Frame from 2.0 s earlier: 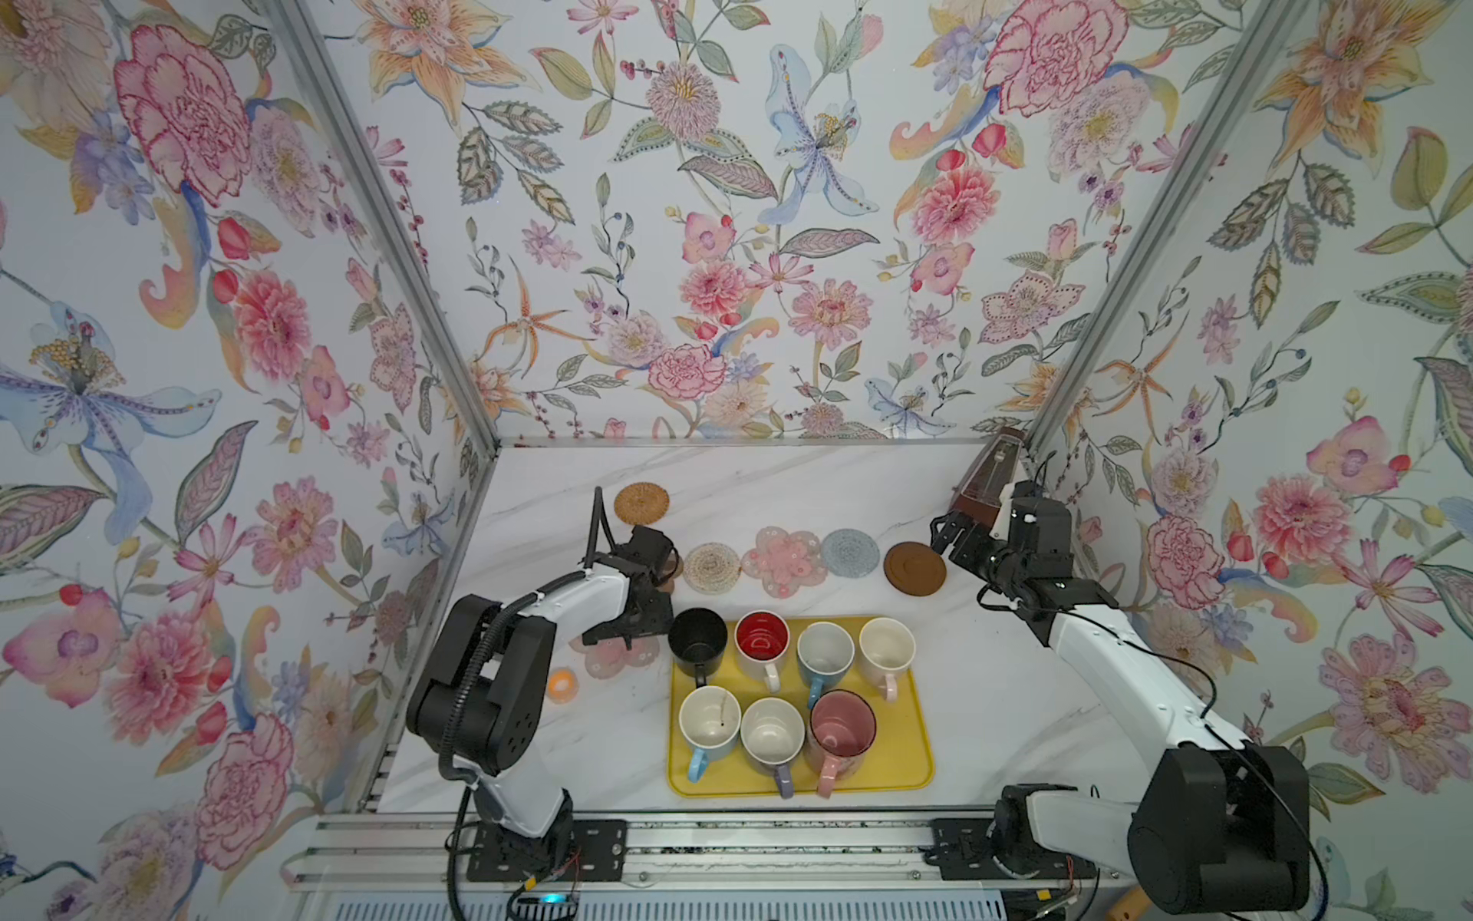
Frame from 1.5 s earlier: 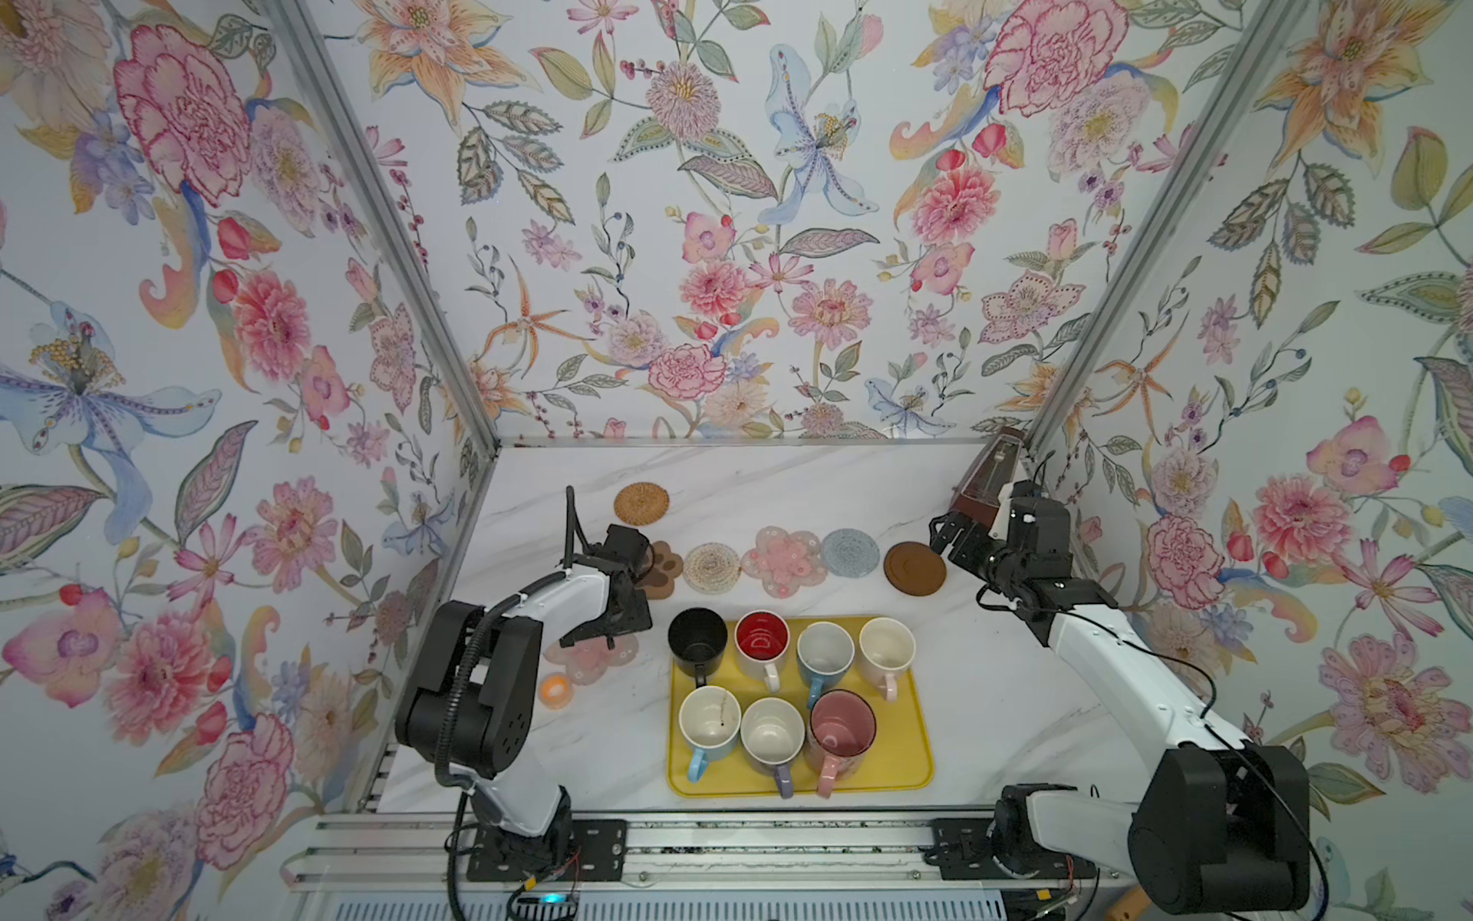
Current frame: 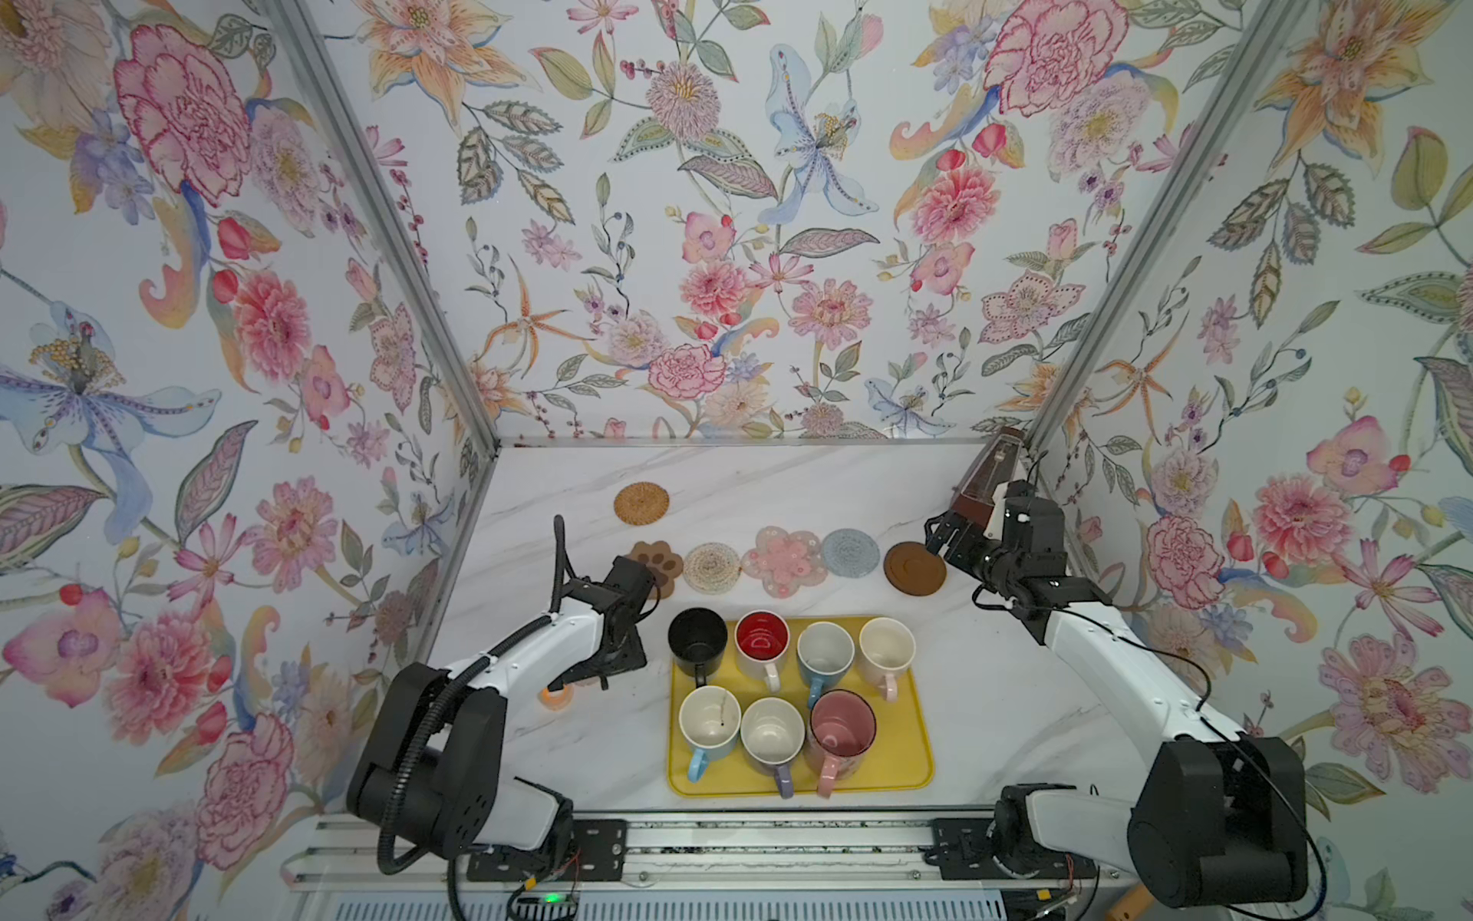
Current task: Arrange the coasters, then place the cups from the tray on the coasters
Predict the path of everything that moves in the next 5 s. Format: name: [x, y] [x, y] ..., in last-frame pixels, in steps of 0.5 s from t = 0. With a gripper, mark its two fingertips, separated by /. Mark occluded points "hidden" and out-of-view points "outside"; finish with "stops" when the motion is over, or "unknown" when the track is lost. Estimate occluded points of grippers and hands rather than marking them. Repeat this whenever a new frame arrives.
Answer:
left gripper: [552, 686]/[605, 686] [552, 686]/[605, 684] [547, 689]/[600, 687] [541, 692]/[594, 689] [541, 691]/[594, 689] [544, 686]/[597, 684] [540, 671]/[589, 670] [536, 659]/[581, 658] [532, 659]/[575, 655] [529, 659]/[571, 653] [528, 650]/[568, 645]

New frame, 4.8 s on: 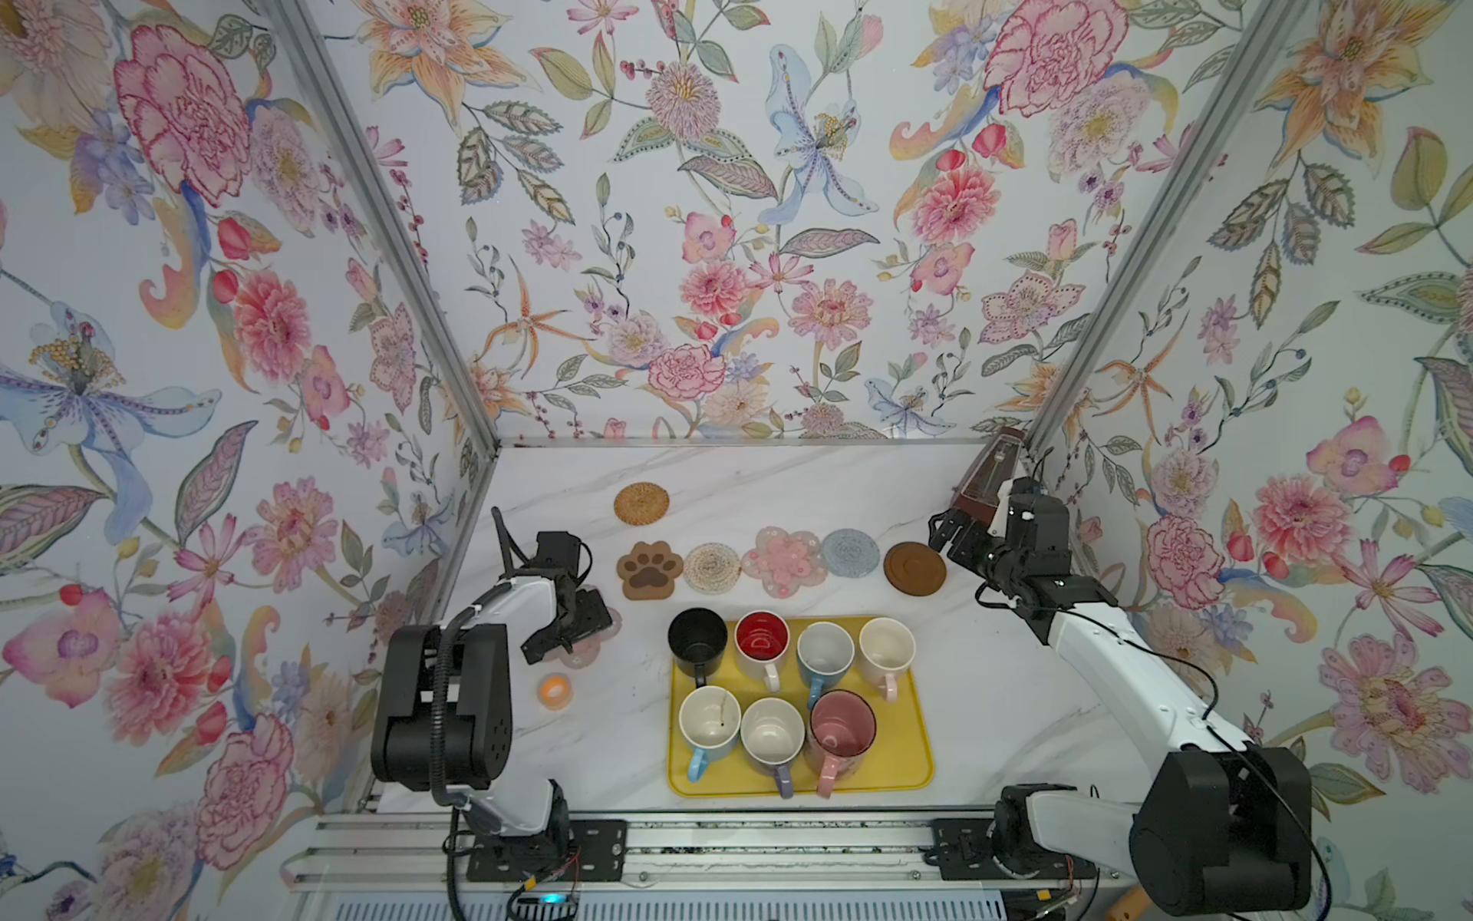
pink flower-shaped coaster: [573, 633] [573, 633] [573, 633] [573, 633] [574, 632] [578, 624] [580, 618] [580, 617] [580, 617] [579, 612] [578, 602]
left gripper: [529, 659]/[571, 652] [527, 638]/[564, 635] [531, 659]/[564, 654] [536, 681]/[569, 672] [537, 677]/[572, 668] [540, 667]/[573, 660] [533, 653]/[564, 646] [541, 661]/[570, 655] [557, 676]/[587, 669] [556, 672]/[586, 663] [547, 664]/[576, 654]

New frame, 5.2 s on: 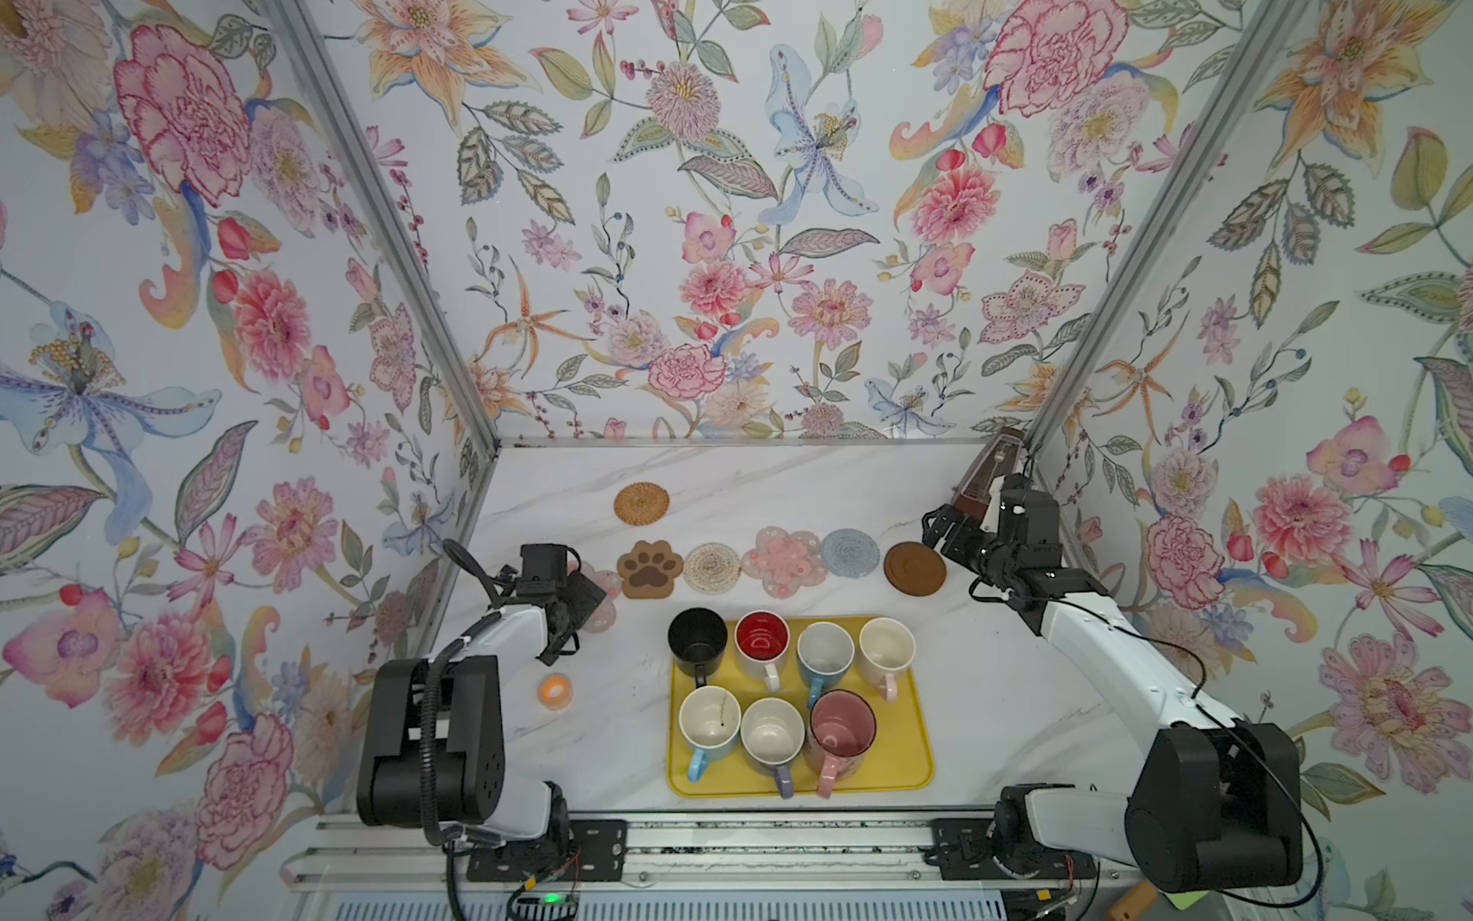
pink flower-shaped coaster: [578, 599] [575, 587] [575, 583] [575, 583] [575, 580] [575, 574] [577, 570] [578, 569] [578, 569] [578, 569] hidden
left gripper: [543, 661]/[573, 652] [535, 646]/[565, 637] [528, 641]/[558, 634] [542, 647]/[572, 641] [558, 649]/[586, 642] [558, 641]/[588, 634] [552, 638]/[582, 630] [548, 599]/[576, 592] [593, 521]/[610, 527] [624, 503]/[636, 510] [650, 502]/[661, 509]

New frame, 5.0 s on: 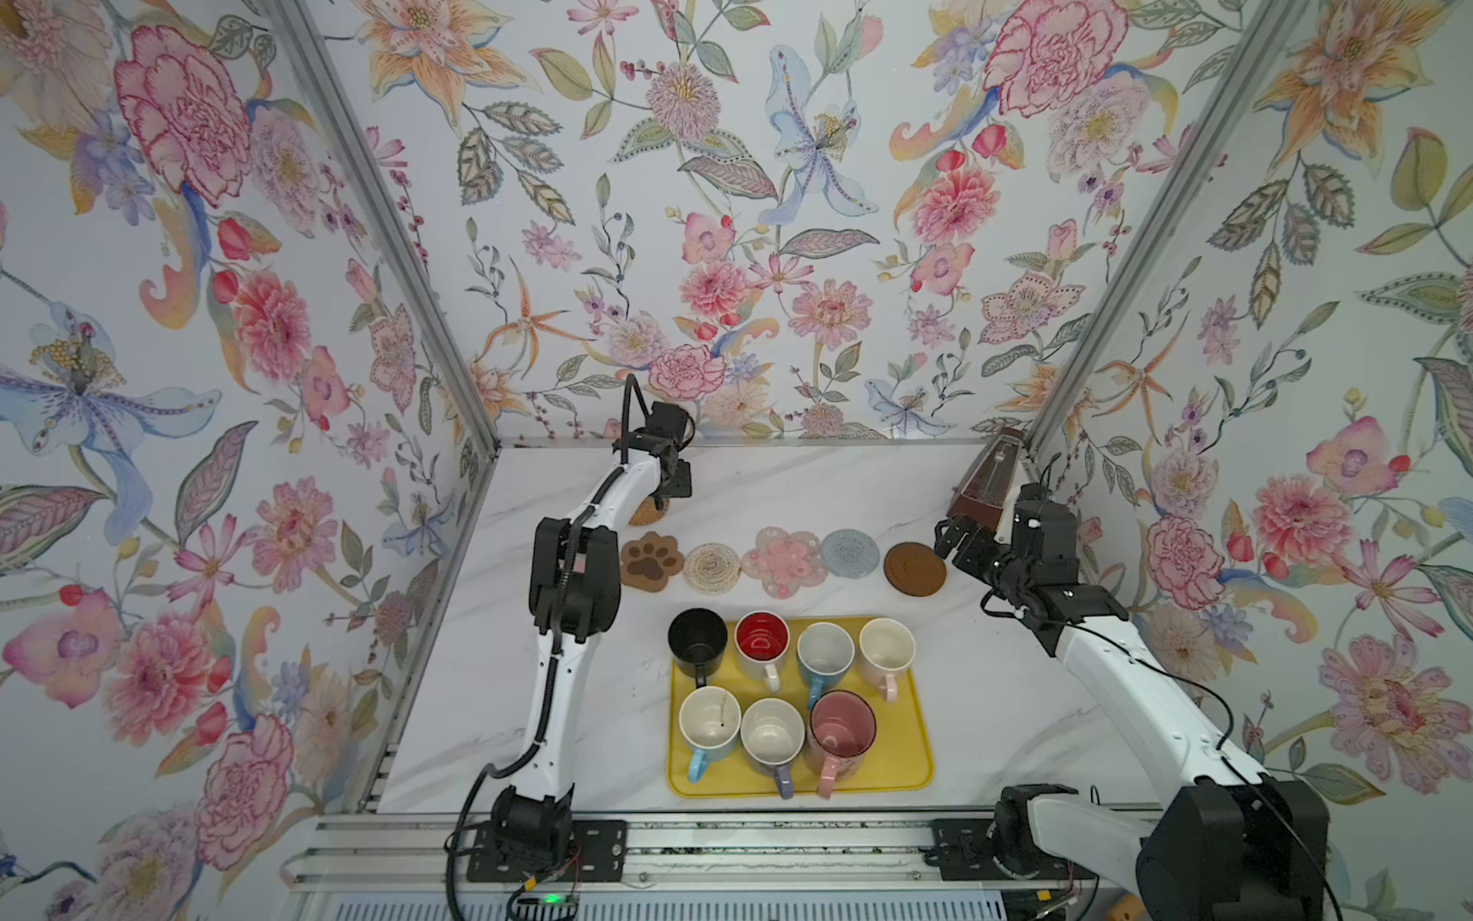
round tan cork coaster: [642, 502] [641, 503] [635, 505] [621, 508] [590, 510] hidden hidden [534, 509] [534, 509] [534, 509] [527, 518]
left gripper: [651, 502]/[663, 509] [653, 505]/[664, 510] [648, 509]/[659, 514] [633, 516]/[645, 520] [597, 519]/[608, 524] [559, 531]/[572, 535] [543, 531]/[557, 533] [543, 505]/[557, 507] [543, 502]/[557, 505] [543, 506]/[557, 508] [538, 520]/[551, 522]
right gripper: [937, 527]/[939, 553] [940, 527]/[941, 553] [941, 528]/[941, 553] [941, 529]/[941, 553] [941, 530]/[941, 553] [939, 530]/[940, 554] [939, 532]/[942, 558] [945, 538]/[949, 565] [949, 546]/[951, 574] stops

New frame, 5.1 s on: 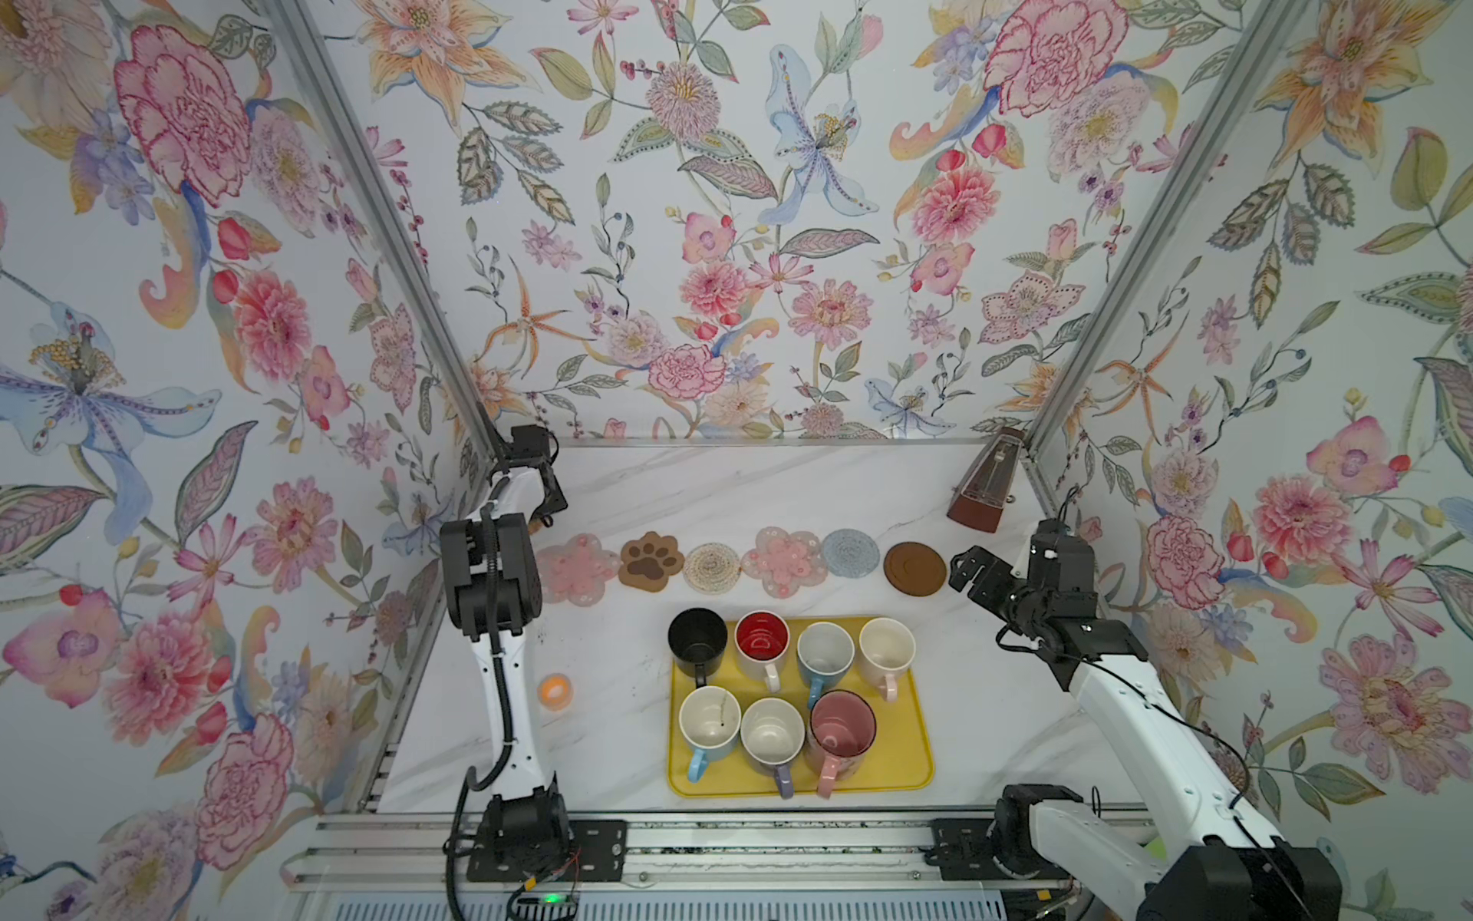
round tan cork coaster: [525, 520] [513, 541] [509, 553] [506, 564] [504, 574] stops
left gripper: [536, 523]/[550, 525] [525, 543]/[541, 543] [521, 555]/[537, 555] [519, 568]/[536, 568] [518, 580]/[536, 580] [516, 585]/[538, 584] [514, 585]/[542, 583] [510, 574]/[538, 573] [561, 529]/[585, 519] [593, 503]/[615, 487] [589, 502]/[610, 486]
right gripper: [953, 557]/[953, 585] [953, 555]/[953, 583] [955, 553]/[953, 581] [954, 551]/[953, 580] [953, 550]/[953, 580] [952, 550]/[952, 580] [951, 550]/[951, 580] [949, 550]/[951, 580] [923, 563]/[923, 595] [892, 612]/[893, 645] [879, 662]/[887, 688]

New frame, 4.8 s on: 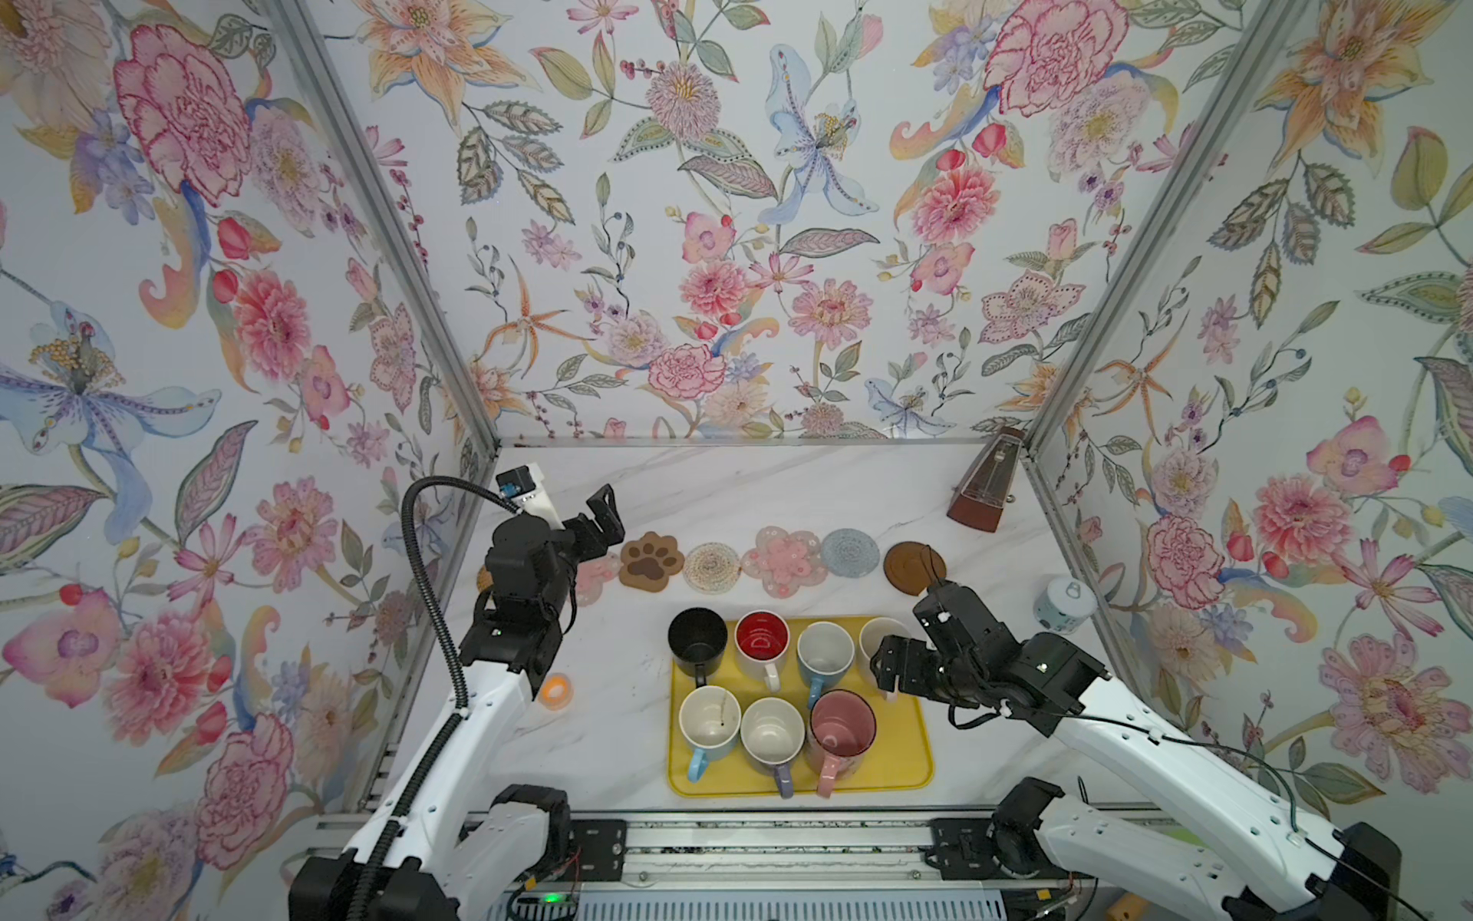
cream cup with pale pink handle: [886, 652] [886, 652] [886, 652] [890, 646] [904, 613] [919, 575] [932, 541] stops
left gripper: [589, 502]/[610, 486] [589, 502]/[610, 485] [587, 502]/[608, 484] [587, 502]/[608, 484] [584, 505]/[605, 487] [582, 511]/[602, 495] [580, 521]/[601, 507] stops
right gripper: [877, 654]/[881, 684] [881, 672]/[894, 693] [881, 682]/[898, 691] [881, 678]/[894, 681] [896, 643]/[907, 645] [910, 601]/[921, 603] [916, 564]/[927, 566] [914, 564]/[925, 566] [914, 566]/[925, 568] [913, 564]/[925, 567] [921, 539]/[927, 555]

